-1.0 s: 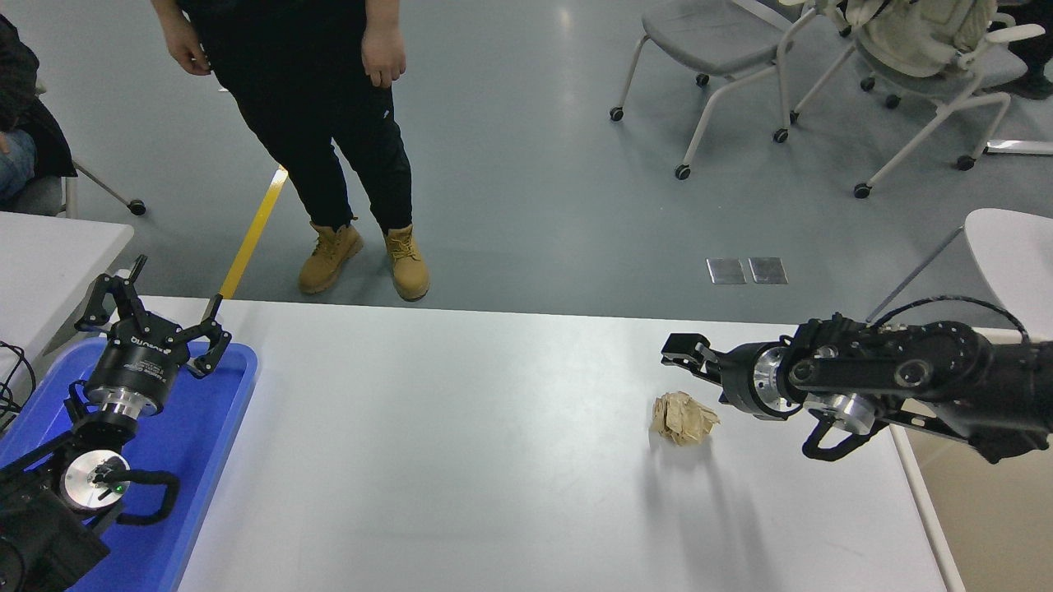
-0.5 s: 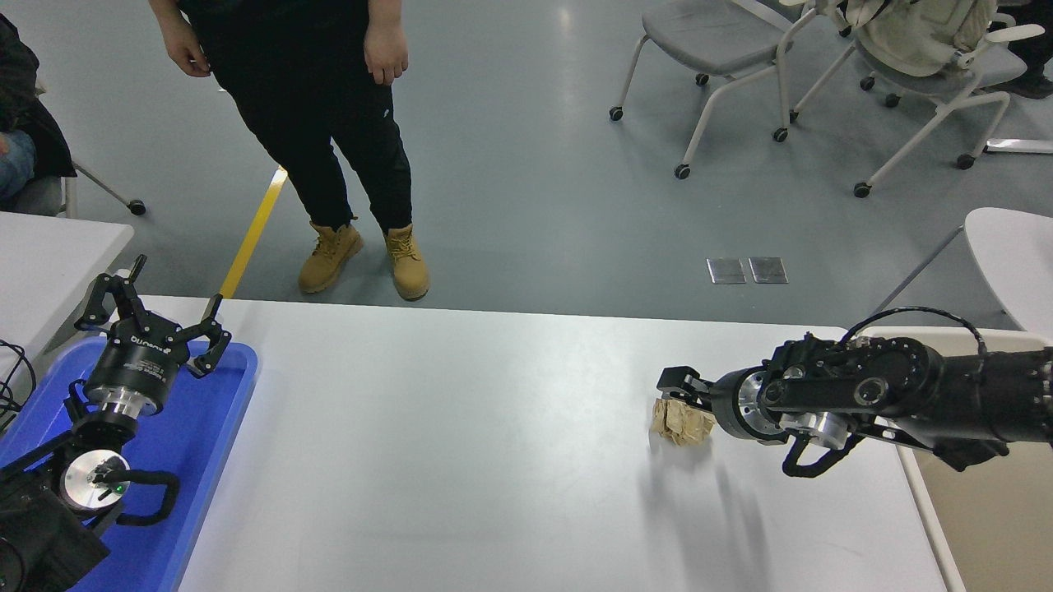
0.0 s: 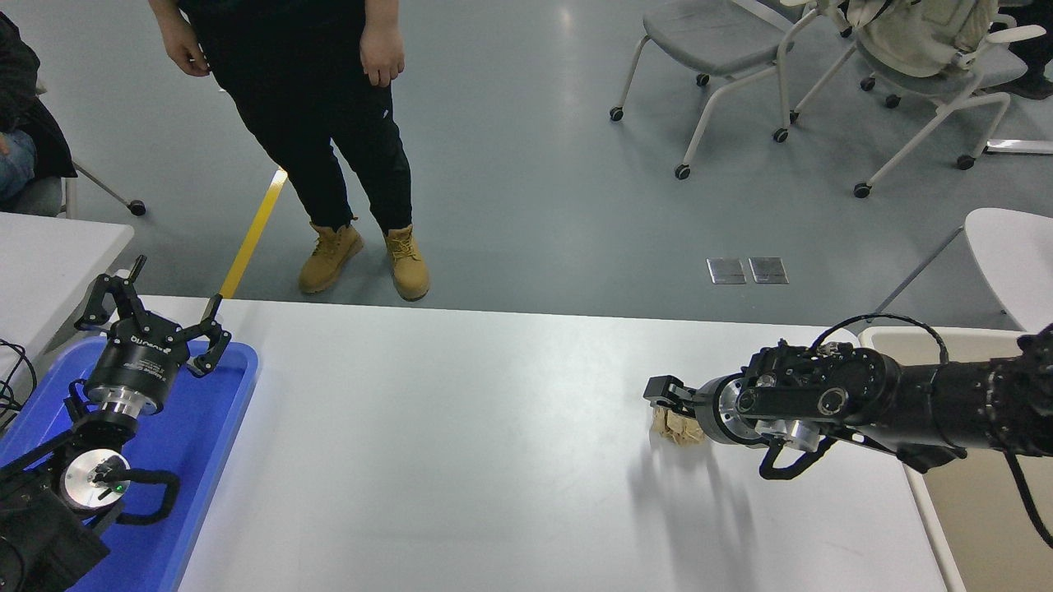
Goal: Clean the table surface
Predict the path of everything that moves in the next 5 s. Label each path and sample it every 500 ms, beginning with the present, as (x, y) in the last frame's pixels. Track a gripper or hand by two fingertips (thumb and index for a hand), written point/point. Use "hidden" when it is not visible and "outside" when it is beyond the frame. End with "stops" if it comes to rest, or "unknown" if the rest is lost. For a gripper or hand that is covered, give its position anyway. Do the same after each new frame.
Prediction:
crumpled brown paper ball: (683, 421) (678, 421) (672, 411) (667, 400) (676, 384) (730, 347) (826, 296) (886, 267) (953, 271) (1022, 285) hidden
left hand of person in black: (207, 66)/(199, 76) (207, 66)/(199, 76) (207, 67)/(199, 77) (207, 67)/(199, 77) (207, 67)/(200, 77) (209, 68)/(203, 78) (206, 54)/(202, 66) (202, 43)/(200, 55) (213, 56)/(210, 68) (221, 64)/(216, 77) (198, 38)/(194, 48)
right hand of person in black: (365, 72)/(375, 85) (365, 72)/(375, 84) (365, 72)/(375, 85) (365, 72)/(375, 85) (365, 72)/(375, 85) (369, 72)/(379, 85) (376, 72)/(385, 85) (368, 72)/(377, 85) (361, 71)/(371, 85) (375, 65)/(386, 77) (387, 58)/(399, 69)
robot's right gripper: (651, 400)/(707, 427) (641, 403)/(697, 428) (652, 409)/(671, 417) (654, 414)/(654, 414) (660, 396)/(660, 396) (721, 359)/(721, 359) (830, 301)/(830, 301) (880, 274)/(880, 274) (952, 273)/(952, 273) outside (1051, 399)/(1051, 399)

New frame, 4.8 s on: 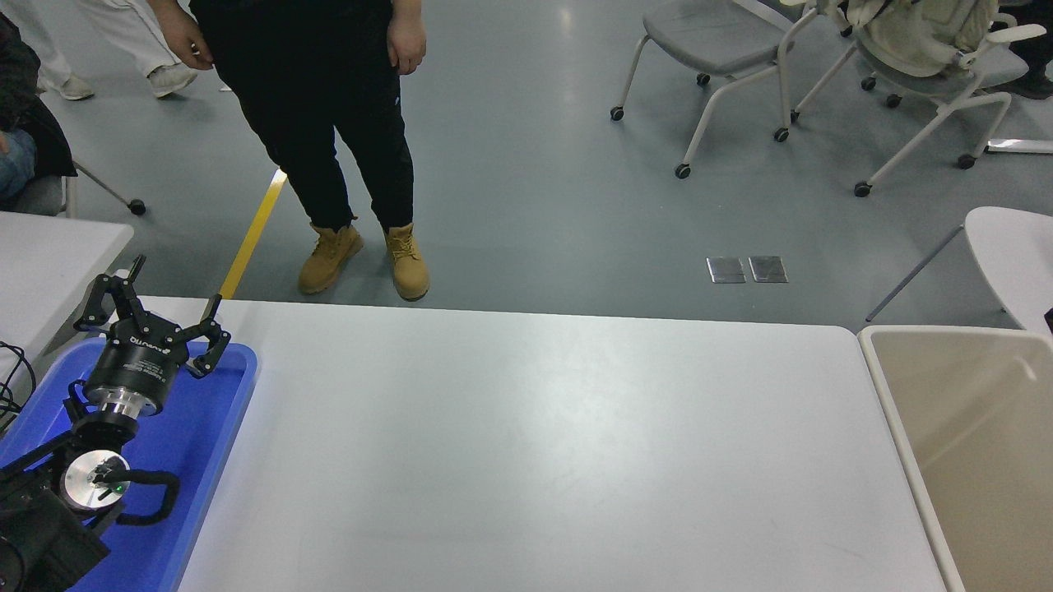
left hand of person in black: (211, 56)/(206, 67) (178, 7)/(175, 15) outside outside outside outside outside outside outside outside outside
right hand of person in black: (392, 61)/(403, 72) (380, 54)/(393, 63) (346, 14)/(369, 24) (344, 15)/(367, 23) (345, 13)/(367, 22) (343, 14)/(366, 23) (346, 11)/(368, 20) (346, 11)/(367, 21) (344, 13)/(365, 21) (329, 2)/(342, 20) (324, 6)/(337, 25)
left hand of person in white: outside outside outside outside outside outside outside outside outside (989, 10)/(984, 31) (952, 63)/(905, 54)
right hand of person in white: outside outside outside outside outside outside outside outside (997, 3)/(997, 23) outside (1004, 215)/(982, 230)
robot's right gripper: outside (1018, 435)/(1018, 435) (971, 425)/(1027, 482) (975, 428)/(1026, 488) (1004, 412)/(1051, 475) (1018, 334)/(1041, 398) (922, 259)/(913, 324) (835, 233)/(794, 290) (802, 258)/(748, 301) (802, 269)/(749, 310) (792, 254)/(740, 297)

